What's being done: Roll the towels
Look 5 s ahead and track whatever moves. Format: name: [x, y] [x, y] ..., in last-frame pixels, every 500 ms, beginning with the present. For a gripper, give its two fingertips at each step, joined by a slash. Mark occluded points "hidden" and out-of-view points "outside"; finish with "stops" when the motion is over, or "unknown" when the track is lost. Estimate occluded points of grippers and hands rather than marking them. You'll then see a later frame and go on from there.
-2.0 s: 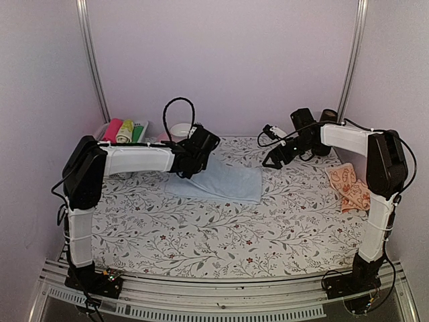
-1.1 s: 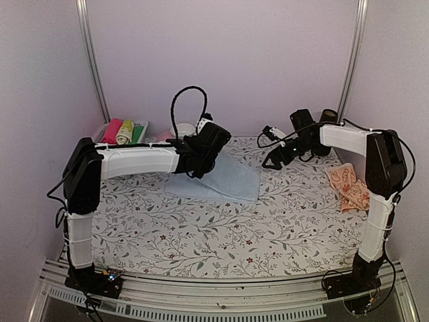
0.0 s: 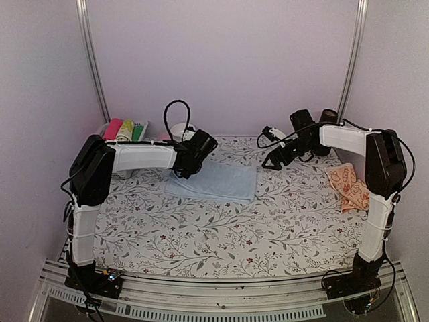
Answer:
robot's left gripper: [178, 156]/[178, 156] [177, 162]/[177, 162] [176, 165]/[176, 165] [176, 165]/[176, 165] [176, 165]/[176, 165] [175, 165]/[175, 165] [174, 164]/[175, 165] [165, 167]/[176, 170] [170, 160]/[178, 162] [174, 164]/[177, 165] [163, 159]/[184, 163]
robot's right gripper: [263, 166]/[274, 157] [263, 166]/[274, 157] [250, 192]/[256, 184] [249, 192]/[255, 184] [248, 185]/[252, 177] [248, 195]/[252, 189] [254, 199]/[257, 193] [255, 199]/[257, 193] [256, 199]/[259, 193] [258, 196]/[260, 190] [251, 156]/[262, 139]

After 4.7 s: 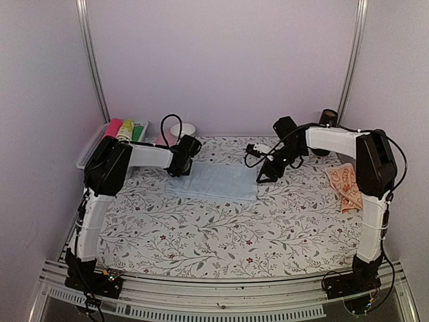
light blue towel: [214, 182] [220, 178] [227, 174] [236, 171] [248, 170] [260, 168] [259, 172] [255, 180] stops
robot's left gripper: [172, 164]/[178, 166] [158, 157]/[182, 160] [157, 174]/[183, 177] [162, 174]/[188, 179] [180, 179]/[205, 189] [177, 177]/[202, 186] [174, 180]/[199, 189] [187, 180]/[205, 200] [235, 189]/[239, 210] [246, 191]/[248, 200] [243, 202]/[243, 209]
robot's right gripper: [258, 182]/[262, 173] [234, 152]/[246, 134] [221, 172]/[232, 153] [262, 161]/[278, 150] [278, 150]/[293, 136] [282, 185]/[291, 165] [259, 198]/[264, 176] [239, 195]/[243, 171] [281, 196]/[284, 180] [276, 196]/[278, 190] [278, 205]/[280, 199]

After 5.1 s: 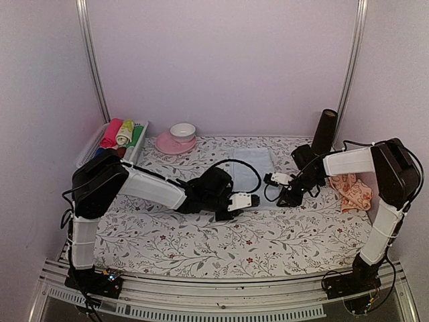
light blue towel: [255, 180] [255, 180] [255, 181] [253, 185] [250, 189] stops
robot's left gripper: [242, 204]/[242, 212] [239, 204]/[240, 213] [240, 211]/[240, 211] [239, 216]/[239, 216] [237, 220]/[238, 220] [236, 222]/[236, 222] [236, 210]/[236, 210] [235, 209]/[235, 211] [231, 207]/[233, 212] stops
robot's right gripper: [278, 205]/[280, 197] [279, 201]/[282, 187] [285, 210]/[286, 191] [278, 222]/[276, 204] [277, 220]/[276, 212] [276, 215]/[276, 215] [277, 209]/[277, 208] [277, 208]/[277, 208] [277, 208]/[278, 201] [278, 205]/[279, 191] [270, 212]/[270, 208]

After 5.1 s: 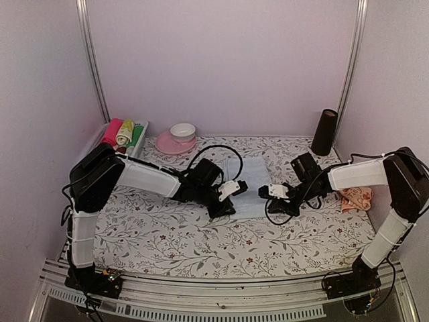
light blue towel: [249, 190] [249, 190] [249, 190] [249, 190] [249, 190] [249, 190] [248, 191] [245, 193] [244, 193] [243, 195] [246, 199]
robot's left gripper: [231, 206]/[233, 212] [229, 202]/[234, 215] [236, 193]/[239, 210] [239, 209]/[239, 224] [239, 210]/[239, 218] [238, 216]/[238, 217] [235, 218]/[235, 219] [233, 220]/[233, 221] [232, 220]/[232, 221] [230, 219]/[230, 224] [226, 211]/[227, 220]
robot's right gripper: [269, 211]/[269, 209] [267, 210]/[267, 209] [269, 209]/[269, 207] [270, 209]/[270, 207] [269, 209]/[270, 207] [272, 209]/[272, 201] [276, 222]/[273, 204] [267, 227]/[264, 209] [264, 221]/[263, 214] [261, 217]/[261, 216] [263, 224]/[263, 223]

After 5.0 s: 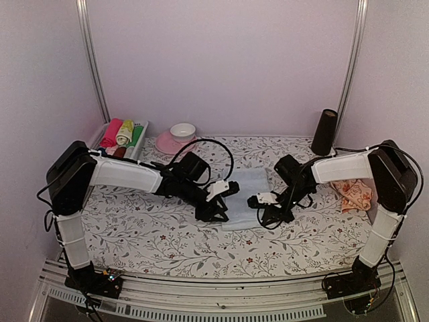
robot's left gripper: [226, 211]/[227, 220] [226, 213]/[228, 223] [228, 215]/[229, 225] [233, 214]/[234, 220] [232, 214]/[235, 224] [232, 219]/[233, 219] [231, 215]/[231, 215] [231, 213]/[231, 213] [222, 200]/[227, 210] [234, 205]/[236, 225] [234, 211]/[233, 225]
robot's right gripper: [263, 224]/[263, 223] [266, 220]/[266, 219] [265, 219]/[265, 219] [265, 219]/[265, 218] [265, 219]/[265, 218] [265, 219]/[265, 218] [265, 213]/[265, 211] stops

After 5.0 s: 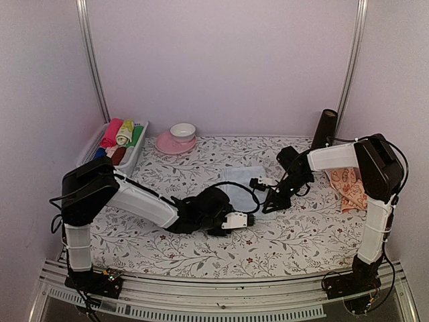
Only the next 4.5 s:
robot's left gripper: [233, 212]/[233, 225] [233, 218]/[233, 220] [231, 217]/[231, 219] [231, 217]/[231, 219] [231, 219]/[231, 220] [228, 219]/[229, 226] [221, 212]/[224, 231] [232, 216]/[232, 235] [233, 221]/[233, 228] [235, 226]/[235, 228]
robot's right gripper: [265, 212]/[265, 210] [267, 213]/[267, 204] [275, 221]/[271, 202] [263, 225]/[260, 207] [262, 219]/[261, 210] [260, 219]/[260, 216] [259, 223]/[259, 221] [260, 222]/[260, 220] [260, 222]/[260, 220] [267, 223]/[265, 212]

